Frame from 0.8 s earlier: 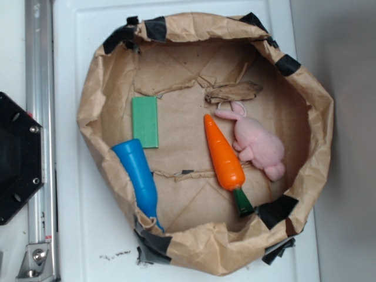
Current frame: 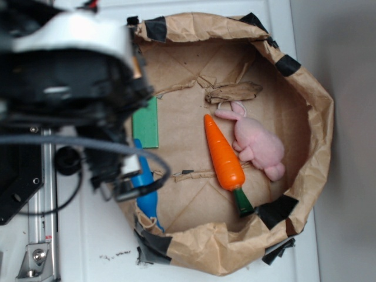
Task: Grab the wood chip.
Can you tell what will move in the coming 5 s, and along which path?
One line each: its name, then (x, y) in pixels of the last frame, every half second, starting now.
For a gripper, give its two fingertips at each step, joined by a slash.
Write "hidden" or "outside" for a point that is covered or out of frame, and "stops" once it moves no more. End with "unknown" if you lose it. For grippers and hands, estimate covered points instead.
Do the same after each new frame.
brown wood chip: (233, 92) (233, 92) (233, 92) (235, 94) (239, 100) (242, 104) (244, 102) (240, 107) (235, 115) hidden hidden
pink plush bunny: (256, 142) (256, 142) (256, 142) (265, 139) (268, 143) (268, 149) (265, 156) (261, 162) (257, 164) (245, 182) (227, 200)
orange toy carrot: (227, 164) (227, 164) (227, 164) (227, 164) (227, 164) (227, 164) (226, 165) (223, 166) (218, 169) (195, 189) (183, 203)
black robot gripper: (120, 160)/(119, 88) (187, 125)/(181, 66) (225, 115)/(218, 66) (254, 117)/(243, 72) (263, 120)/(250, 76) (265, 123)/(252, 80) (261, 125)/(248, 83) (252, 127)/(241, 90) (246, 128)/(239, 105) (217, 152)/(216, 133) (168, 184)/(171, 163)

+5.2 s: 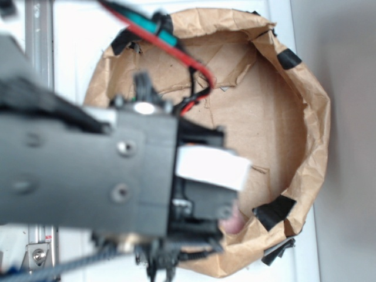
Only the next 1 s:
black robot gripper: (147, 194)/(149, 170) (152, 169)/(153, 143) (157, 144)/(156, 116)

